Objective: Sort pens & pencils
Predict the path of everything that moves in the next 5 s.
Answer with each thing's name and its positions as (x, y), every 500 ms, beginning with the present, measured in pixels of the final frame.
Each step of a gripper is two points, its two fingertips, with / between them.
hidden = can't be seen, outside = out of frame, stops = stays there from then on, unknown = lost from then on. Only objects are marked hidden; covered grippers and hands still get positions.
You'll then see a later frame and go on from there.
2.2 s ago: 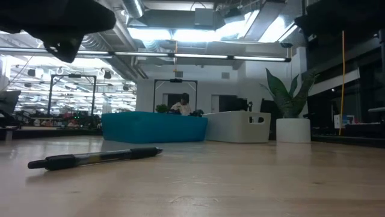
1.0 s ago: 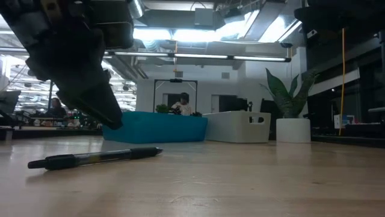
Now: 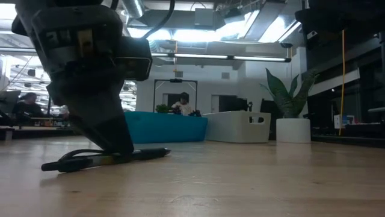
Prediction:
black pen: (107, 160) (109, 160) (111, 161) (112, 161) (125, 151) (144, 145) stops
robot's left gripper: (108, 181)/(108, 178) (108, 187)/(109, 183) (100, 190)/(101, 185) (96, 193)/(97, 192) (120, 181)/(120, 181) (102, 160)/(102, 160) (108, 159)/(108, 159) (144, 129)/(144, 130) (141, 133)/(143, 135) (135, 155)/(137, 157) (133, 157)/(134, 157)
robot's right gripper: (311, 11)/(298, 22) (311, 11)/(298, 22) (313, 10)/(299, 20) (313, 9)/(299, 20) (314, 9)/(300, 20) (315, 11)/(300, 23) (315, 11)/(301, 23) (315, 15)/(301, 26) (315, 24)/(301, 35) stops

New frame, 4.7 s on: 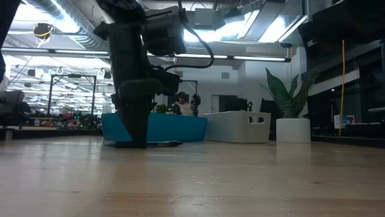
black pen: (144, 145) (147, 145) (172, 99) (176, 52) (192, 52) (207, 52) (216, 52) stops
robot's left gripper: (134, 156)/(136, 157) (136, 156)/(136, 157) (161, 108)/(161, 108) (173, 58)/(174, 58) (186, 53)/(186, 52) (212, 58)/(212, 58) stops
robot's right gripper: (315, 27)/(301, 36) (316, 29)/(301, 38) (316, 33)/(302, 41) (314, 26)/(299, 34) (282, 25)/(274, 32) (230, 41)/(227, 45) (224, 43)/(221, 47) (223, 54)/(221, 57) (220, 36)/(217, 41) (198, 44)/(195, 48) (208, 51)/(204, 55)

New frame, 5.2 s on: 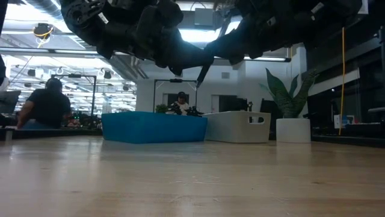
black pen: (213, 53) (214, 53) (225, 52) (230, 60) (234, 70) (240, 80) (239, 91) (240, 105) hidden hidden hidden
robot's left gripper: (213, 59)/(213, 58) (213, 61)/(212, 58) (201, 57)/(200, 53) (192, 72)/(191, 69) (192, 73)/(191, 71) (192, 74)/(191, 72) (192, 73)/(191, 71) (192, 74)/(191, 72) (190, 77)/(189, 75) (190, 77)/(189, 75) (189, 79)/(189, 78)
robot's right gripper: (208, 53)/(205, 56) (207, 58)/(206, 60) (218, 54)/(217, 55) (225, 65)/(225, 66) (229, 73)/(229, 74) (235, 82)/(236, 83) (235, 91)/(236, 92) (236, 111)/(237, 112) (239, 123)/(240, 124) (239, 126)/(240, 127) (236, 124)/(239, 127)

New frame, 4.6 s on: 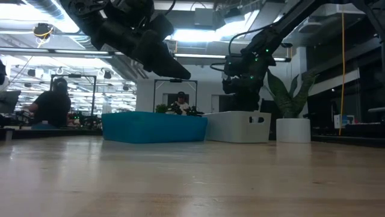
robot's left gripper: (190, 77)/(190, 76) (188, 78)/(188, 77) (154, 31)/(152, 27) (104, 12)/(97, 5) (98, 27)/(92, 21) (98, 41)/(92, 36) (94, 46)/(87, 40) (90, 43)/(83, 38) (87, 48)/(78, 44) (100, 57)/(97, 56) (105, 62)/(103, 61)
robot's right gripper: (237, 125)/(239, 127) (236, 121)/(239, 124) (236, 60)/(236, 66) (276, 16)/(272, 24) (314, 8)/(306, 17) (317, 28)/(308, 35) (330, 17)/(318, 25) (331, 27)/(319, 35) (329, 38)/(317, 44) (314, 50)/(308, 53) (306, 63)/(303, 65)

